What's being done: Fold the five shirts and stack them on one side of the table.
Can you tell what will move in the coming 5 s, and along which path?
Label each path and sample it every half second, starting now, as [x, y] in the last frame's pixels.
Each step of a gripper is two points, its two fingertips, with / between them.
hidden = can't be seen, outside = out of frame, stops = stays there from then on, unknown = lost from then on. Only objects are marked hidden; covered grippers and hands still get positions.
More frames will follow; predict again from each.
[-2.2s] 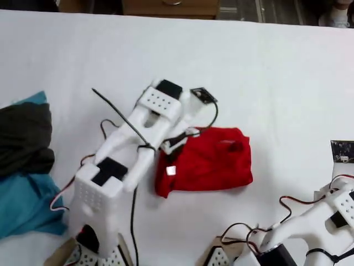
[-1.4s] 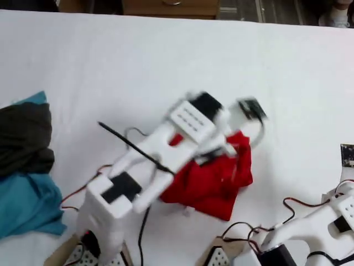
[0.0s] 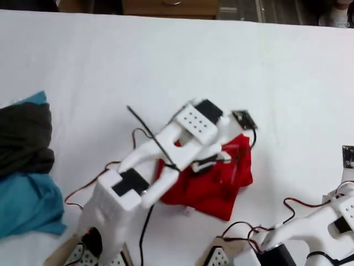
red shirt: [203, 169] [203, 169] [203, 169] [205, 168] [205, 168] [203, 168] [203, 168] [203, 168] [203, 168] [203, 168] [205, 161]
left gripper: [197, 173]/[192, 168] [220, 204]/[215, 198] [191, 156]/[186, 151] [194, 139]/[187, 137] [193, 124]/[183, 123] [161, 110]/[148, 110] [119, 99]/[107, 99] [111, 100]/[99, 100] [110, 104]/[98, 103] stops
right gripper: [324, 210]/[329, 202] [324, 208]/[329, 201] [324, 207]/[328, 199] [299, 192]/[306, 184] [274, 174]/[282, 165] [245, 154]/[255, 144] [234, 151]/[243, 143] [232, 151]/[241, 143] [209, 149]/[218, 143] [214, 150]/[219, 146] [218, 136]/[223, 132]

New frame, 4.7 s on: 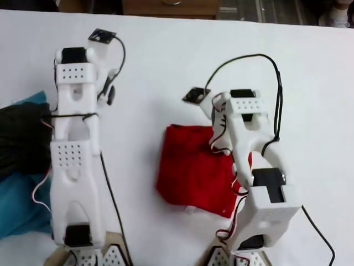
red shirt: [203, 168] [207, 156] [206, 160] [206, 163] [206, 164] [210, 163] [212, 164] [211, 165] [212, 165] [214, 163] [215, 163]
left gripper: [110, 104]/[98, 103] [110, 104]/[98, 103] [113, 105]/[101, 103] [124, 107]/[113, 104] [124, 107]/[113, 104] [124, 107]/[113, 104] [124, 107]/[113, 104] [124, 107]/[113, 104] [133, 115]/[123, 111] [155, 134]/[149, 127] [174, 137]/[169, 130]
right gripper: [216, 150]/[221, 146] [220, 126]/[225, 123] [215, 135]/[221, 131] [217, 156]/[224, 150] [222, 167]/[228, 162] [230, 144]/[236, 139] [231, 146]/[238, 141] [228, 165]/[235, 160] [227, 169]/[234, 164] [231, 151]/[238, 147] [237, 145]/[243, 141]

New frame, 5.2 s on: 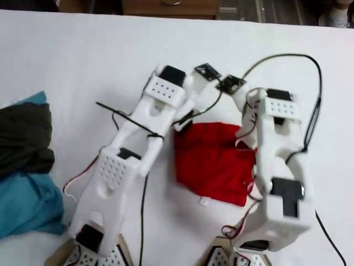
left gripper: [180, 133]/[175, 128] [191, 134]/[184, 130] [184, 128]/[176, 123] [165, 117]/[157, 110] [151, 113]/[142, 106] [137, 109]/[127, 102] [128, 110]/[118, 103] [127, 111]/[118, 103] [127, 111]/[118, 103] [121, 110]/[112, 103] [103, 110]/[93, 103]
right gripper: [241, 145]/[246, 141] [242, 176]/[248, 172] [244, 165]/[251, 160] [245, 149]/[253, 142] [237, 165]/[245, 158] [229, 180]/[237, 175] [240, 184]/[246, 180] [241, 157]/[250, 150] [228, 146]/[238, 139] [212, 143]/[221, 136] [202, 143]/[210, 138]

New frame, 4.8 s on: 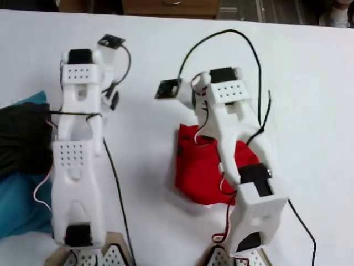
red shirt: [221, 166] [221, 166] [235, 156] [249, 146] [271, 135] [313, 137] stops
left gripper: [113, 109]/[103, 102] [88, 112]/[79, 104] [92, 111]/[82, 104] [96, 110]/[86, 103] [106, 110]/[96, 103] [114, 110]/[104, 103] [111, 110]/[101, 103] [105, 105]/[95, 99] [100, 108]/[90, 101] [98, 110]/[88, 102] [98, 110]/[88, 102]
right gripper: [201, 142]/[212, 136] [202, 144]/[208, 140] [228, 133]/[234, 130] [255, 123]/[261, 120] [291, 114]/[296, 112] [343, 135]/[348, 134] [338, 130]/[345, 125] [320, 138]/[328, 130] [328, 157]/[337, 148] [324, 164]/[332, 156] [330, 160]/[335, 155]

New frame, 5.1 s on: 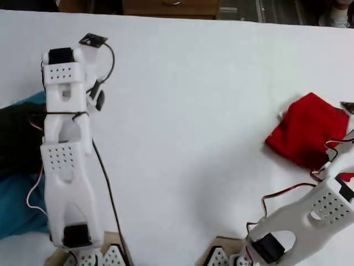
red shirt: [313, 136] [327, 140] [329, 142] stops
dark grey shirt: [18, 140] [18, 140] [18, 140] [18, 140] [18, 140] [18, 140] [18, 140] [18, 140] [18, 139] [27, 133] [77, 130]
left gripper: [98, 110]/[88, 102] [98, 110]/[88, 102] [97, 104]/[86, 98] [96, 102]/[85, 96] [92, 99]/[81, 95] [86, 95]/[75, 91] outside outside outside outside [101, 99]/[94, 97]
right gripper: [332, 158]/[337, 154] outside outside [348, 154]/[353, 147] [343, 150]/[349, 142] [333, 142]/[341, 134] [299, 112]/[309, 104] [269, 121]/[279, 111] [262, 130]/[272, 120] [273, 138]/[283, 128] [288, 144]/[298, 134]

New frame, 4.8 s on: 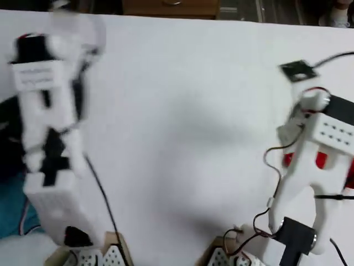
dark grey shirt: [36, 129] [138, 133] [138, 136] [138, 136] [137, 137] [154, 121] [166, 118] [164, 119] [163, 118] [163, 115] [164, 91]
left gripper: [79, 86]/[72, 85] [135, 119]/[128, 115] [79, 113]/[56, 111] [11, 142]/[0, 140] outside outside [9, 160]/[0, 156] [16, 165]/[2, 158] [18, 167]/[3, 160] stops
right gripper: [284, 143]/[294, 133] [294, 145]/[304, 135] [216, 147]/[226, 137] [150, 146]/[158, 136] [142, 130]/[148, 124] [197, 92]/[201, 88] [233, 101]/[238, 96] [200, 109]/[209, 102] [152, 127]/[160, 121] [172, 108]/[178, 104] [161, 78]/[166, 73]

